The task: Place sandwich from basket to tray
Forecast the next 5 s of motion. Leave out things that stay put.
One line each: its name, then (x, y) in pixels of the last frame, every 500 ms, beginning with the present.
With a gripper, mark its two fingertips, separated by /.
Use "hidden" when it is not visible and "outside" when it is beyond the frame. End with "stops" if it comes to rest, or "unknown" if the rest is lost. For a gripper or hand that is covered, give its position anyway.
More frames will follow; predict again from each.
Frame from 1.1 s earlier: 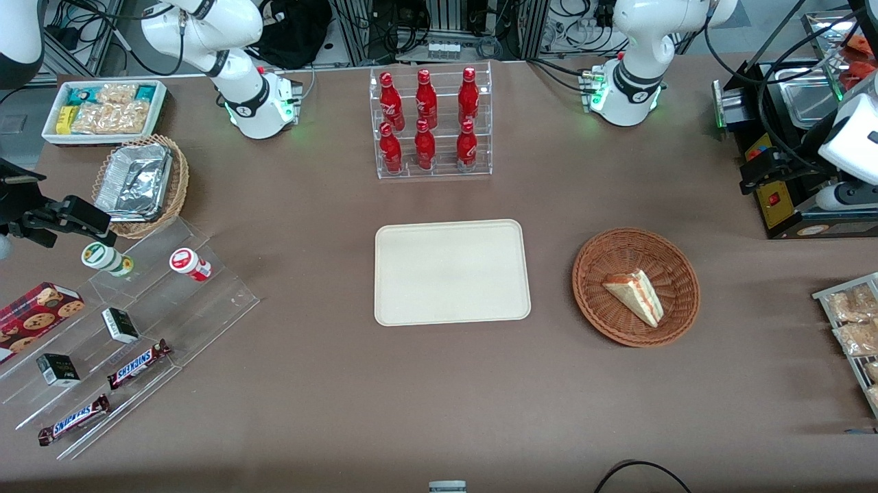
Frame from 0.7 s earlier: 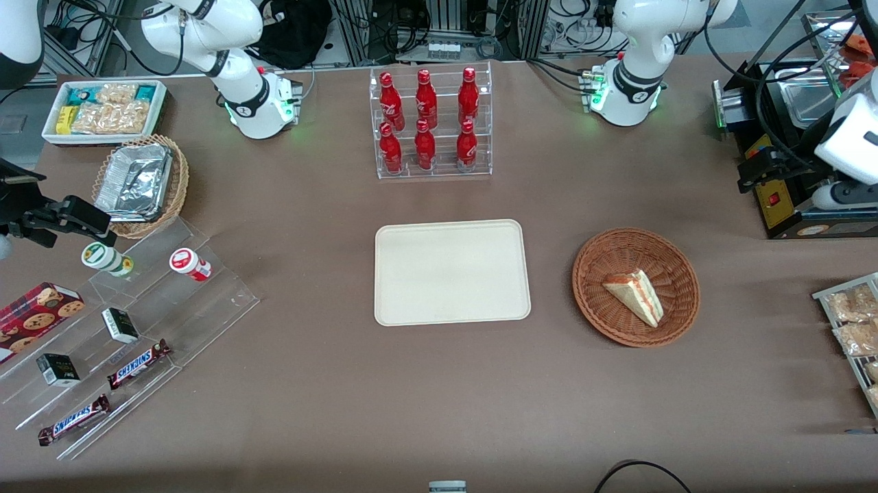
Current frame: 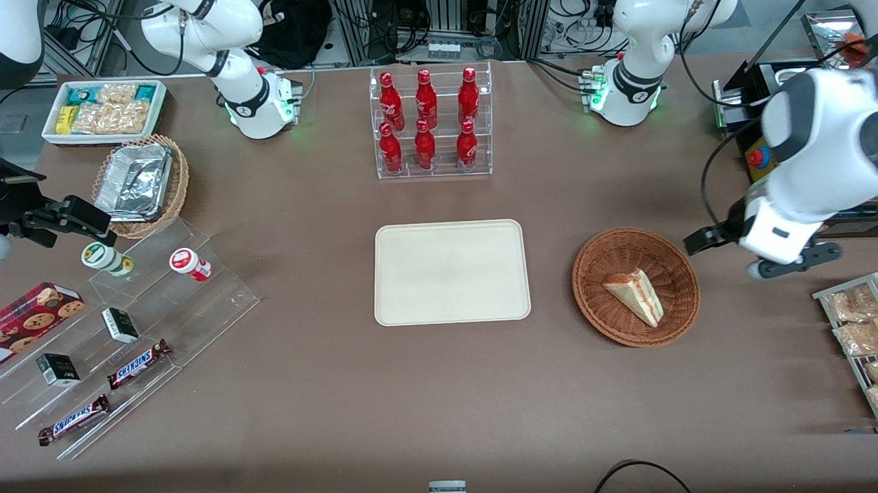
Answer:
triangular sandwich: (635, 296) (635, 296) (635, 296) (635, 296) (639, 296) (648, 279) (585, 255) (506, 248) (462, 259) (449, 272) (450, 273)
gripper: (689, 251)/(732, 237) (651, 272)/(679, 245) (633, 288)/(656, 261) (625, 292)/(647, 267) (631, 287)/(637, 280) (663, 261)/(668, 256) (571, 221)/(576, 219) (493, 210)/(498, 209) (457, 237)/(462, 236) (449, 254)/(453, 253) (440, 255)/(458, 253)

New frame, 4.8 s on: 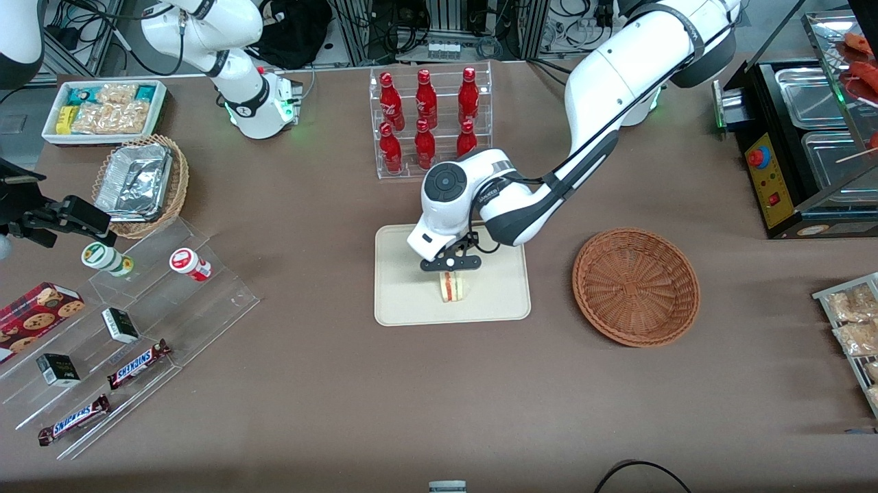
gripper: (445, 254)/(453, 253) (431, 256)/(464, 252) (472, 252)/(514, 236) (580, 235)/(623, 207) (666, 210)/(719, 191) (700, 204)/(755, 196) (686, 211)/(741, 207) (695, 199)/(751, 196) (696, 196)/(753, 192) (698, 197)/(753, 193) (708, 198)/(765, 193)

